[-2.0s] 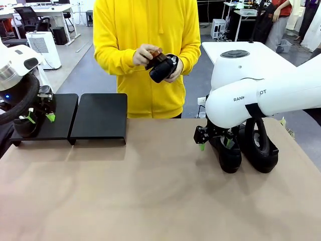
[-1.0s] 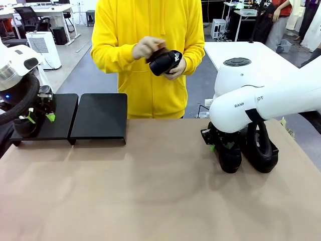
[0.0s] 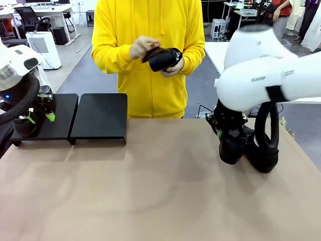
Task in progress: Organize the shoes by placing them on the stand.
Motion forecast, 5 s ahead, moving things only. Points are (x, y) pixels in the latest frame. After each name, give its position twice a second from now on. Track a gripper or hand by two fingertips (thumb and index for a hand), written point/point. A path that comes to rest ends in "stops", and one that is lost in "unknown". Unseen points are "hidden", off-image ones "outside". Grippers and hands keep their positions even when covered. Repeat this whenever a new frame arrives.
black leather shoe: (230, 137) (197, 155) (168, 179) (161, 188) stops
black leather shoe: (166, 59) (165, 63) (166, 63) (167, 61) (171, 60) (174, 64) (174, 71) (174, 76) (176, 78) stops
brown wooden shoe brush: (151, 52) (157, 53) (157, 55) (156, 54) (156, 58) (158, 62) (160, 64) (164, 70) (167, 75) (170, 73) (167, 70)
hand on the left: (151, 45)/(160, 43) (157, 45)/(165, 43) (156, 47)/(163, 45) (153, 47)/(161, 45) (155, 50)/(158, 54) (155, 54)/(158, 61) (159, 57)/(165, 61) (164, 63)/(173, 65) (166, 66)/(173, 72) (169, 65)/(177, 69) (169, 63)/(177, 66)
hand on the right: (180, 56)/(162, 72) (180, 57)/(166, 75) (182, 58)/(168, 76) (183, 56)/(169, 75) outside outside outside (183, 62)/(180, 70) (182, 63)/(182, 73) (183, 62)/(187, 77) (186, 62)/(192, 76)
robot's left gripper: (52, 118)/(36, 120) (52, 118)/(36, 120) (52, 118)/(36, 120) (52, 118)/(36, 120) (52, 118)/(36, 120) (52, 118)/(36, 120) (52, 118)/(36, 120) (82, 149)/(65, 150) (102, 174)/(83, 178) (132, 205)/(113, 208) (152, 197)/(135, 199)
robot's right gripper: (219, 134)/(218, 134) (174, 162)/(173, 162) (159, 177)/(156, 177) (161, 179)/(146, 177) (169, 168)/(141, 162) (167, 174)/(139, 168) (168, 174)/(140, 167) (220, 149)/(194, 136) (235, 156)/(212, 140) stops

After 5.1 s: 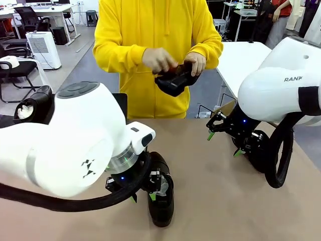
black leather shoe: (160, 189) (160, 189) (160, 189) (159, 190) (153, 182) (129, 152) (90, 110) (76, 101) (73, 100) (61, 96) (59, 102)
black leather shoe: (177, 79) (177, 80) (176, 79) (174, 81) (173, 83) (175, 80) (179, 75) (176, 66) (183, 59) (187, 57) (188, 60)
brown wooden shoe brush: (167, 70) (171, 68) (172, 70) (168, 82) (170, 80) (162, 85) (161, 74) (162, 64) (170, 54) (172, 49) (172, 48)
hand on the left: (169, 63)/(177, 65) (174, 60)/(183, 63) (176, 61)/(185, 66) (167, 71)/(173, 80) (169, 71)/(175, 80) (162, 75)/(166, 87) (162, 66)/(164, 78) (160, 57)/(160, 62) (166, 48)/(173, 45) (167, 41)/(176, 38) (167, 41)/(176, 38)
hand on the right: (187, 62)/(193, 76) (187, 62)/(193, 76) (184, 61)/(188, 75) (181, 63)/(187, 77) (180, 64)/(187, 79) (181, 63)/(189, 77) (184, 60)/(194, 75) (185, 58)/(183, 78) (193, 58)/(180, 75) (189, 59)/(177, 73) (176, 60)/(178, 75)
robot's left gripper: (154, 197)/(137, 199) (157, 194)/(140, 195) (155, 198)/(139, 200) (149, 200)/(146, 200) (147, 201)/(146, 201) (107, 152)/(105, 152) (74, 119)/(73, 119) (65, 113)/(64, 113) (57, 107)/(56, 107) (45, 111)/(44, 111) (45, 114)/(44, 114)

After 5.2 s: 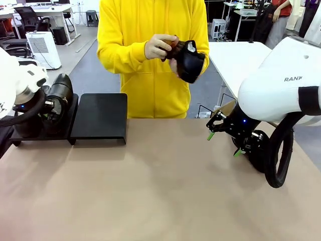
black leather shoe: (188, 61) (183, 59) (180, 58) (182, 58) (185, 59) (188, 61) (186, 58) (192, 53) (192, 55) (196, 55) (193, 49)
brown wooden shoe brush: (172, 48) (166, 45) (163, 45) (160, 50) (160, 55) (163, 59) (169, 50) (163, 57) (160, 58) (156, 59) (161, 48)
hand on the left: (167, 41)/(176, 38) (166, 36)/(175, 34) (166, 35)/(175, 34) (163, 40)/(171, 41) (163, 45)/(171, 47) (165, 49)/(174, 51) (169, 41)/(179, 41) (162, 48)/(171, 47) (161, 48)/(170, 49) (156, 50)/(164, 49) (160, 40)/(164, 48)
hand on the right: (171, 61)/(179, 76) (170, 60)/(176, 73) (169, 62)/(176, 74) (185, 68)/(178, 74) (198, 69)/(181, 75) (204, 66)/(186, 77) (201, 66)/(182, 74) (207, 64)/(188, 69) (207, 67)/(188, 70) (208, 69)/(188, 69) (180, 53)/(175, 64)
robot's left gripper: (45, 115)/(44, 115) (52, 111)/(38, 111) (57, 104)/(32, 104) (58, 107)/(33, 107) (71, 105)/(47, 105) (82, 111)/(56, 113) (82, 127)/(56, 125) stops
robot's right gripper: (234, 155)/(210, 139) (234, 155)/(210, 139) (234, 155)/(210, 139) (234, 155)/(210, 139) (234, 155)/(210, 139) (234, 155)/(210, 139) (245, 151)/(220, 137) (270, 133)/(243, 127) (276, 139)/(249, 135) (280, 139)/(254, 138) (290, 130)/(269, 136)

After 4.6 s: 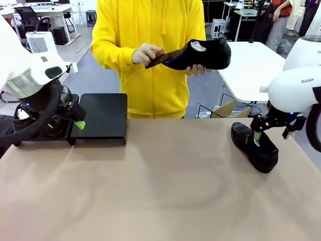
black leather shoe: (255, 148) (255, 148) (255, 148) (255, 148) (255, 148) (255, 148) (257, 145) (260, 136) (263, 128) (265, 119) (263, 106)
black leather shoe: (197, 55) (192, 49) (186, 50) (177, 56) (180, 63) (178, 65) (179, 63) (180, 62) (176, 65) (175, 70) (188, 81)
brown wooden shoe brush: (155, 59) (161, 48) (161, 49) (161, 47) (164, 53) (166, 52) (167, 53) (159, 58) (142, 65) (129, 72) (132, 75)
hand on the left: (155, 50)/(162, 49) (160, 40)/(164, 48) (161, 40)/(165, 45) (160, 38)/(169, 36) (165, 44)/(174, 44) (167, 42)/(176, 42) (167, 44)/(174, 46) (158, 50)/(160, 58) (141, 58)/(144, 69) (129, 65)/(131, 78) (132, 69)/(134, 81)
hand on the right: (209, 70)/(189, 68) (179, 53)/(175, 65) (177, 57)/(173, 67) (174, 64)/(167, 67) (194, 68)/(179, 77) (192, 68)/(178, 77) (182, 67)/(176, 77) (171, 65)/(175, 77) (178, 63)/(176, 76) (185, 63)/(179, 76) (191, 67)/(191, 79)
robot's right gripper: (285, 137)/(259, 137) (288, 132)/(269, 138) (285, 137)/(266, 143) (282, 142)/(264, 147) (276, 146)/(265, 149) (269, 149)/(267, 150) (266, 149)/(265, 149) (275, 131)/(274, 131) (278, 132)/(277, 131) (282, 109)/(280, 109) (277, 105)/(276, 104)

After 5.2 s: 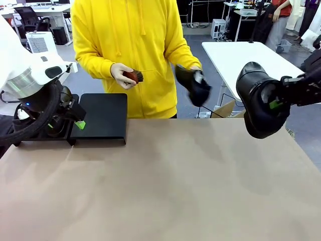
black leather shoe: (262, 101) (284, 134) (289, 144) (290, 148) (275, 149) (218, 153) (171, 177) (166, 185) (166, 185) (164, 184) (163, 183)
black leather shoe: (193, 85) (252, 125) (272, 143) (282, 155) hidden (282, 155) hidden hidden hidden hidden (282, 155)
brown wooden shoe brush: (133, 77) (152, 81) (156, 81) (156, 81) (146, 80) (136, 79) (130, 77) (129, 76) (138, 78) (137, 78) (136, 79)
hand on the left: (133, 70)/(135, 83) (152, 75)/(153, 87) (156, 76)/(156, 89) (156, 76)/(155, 89) (146, 75)/(147, 88) (136, 74)/(139, 86) (129, 71)/(131, 84) (127, 70)/(127, 82) (137, 72)/(137, 84) (136, 72)/(136, 85) (133, 73)/(134, 86)
hand on the right: (193, 69)/(195, 80) outside outside outside (230, 111)/(237, 114) (179, 111)/(182, 116) (179, 113)/(182, 118) (183, 115)/(187, 120) (185, 115)/(189, 120) stops
robot's right gripper: (274, 108)/(272, 107) (301, 135)/(299, 135) (314, 148)/(312, 148) (313, 149)/(311, 149) (295, 149)/(293, 149) (225, 161)/(223, 161) (181, 183)/(180, 183) (180, 188)/(178, 188) (179, 190)/(178, 190) (175, 186)/(173, 186) (178, 186)/(166, 183)

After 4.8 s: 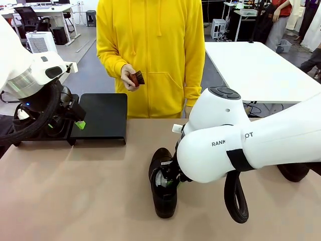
robot's left gripper: (82, 126)/(56, 124) (82, 126)/(56, 124) (82, 126)/(56, 124) (82, 126)/(56, 124) (88, 127)/(62, 125) (139, 158)/(107, 156) (176, 177)/(144, 178) (189, 184)/(158, 185) (202, 182)/(172, 186) (196, 182)/(169, 186) (190, 187)/(174, 189)
robot's right gripper: (176, 185)/(169, 184) (184, 186)/(164, 181) (190, 186)/(164, 180) (190, 186)/(164, 180) (213, 155)/(189, 141) (236, 150)/(214, 133) (229, 150)/(206, 133) stops

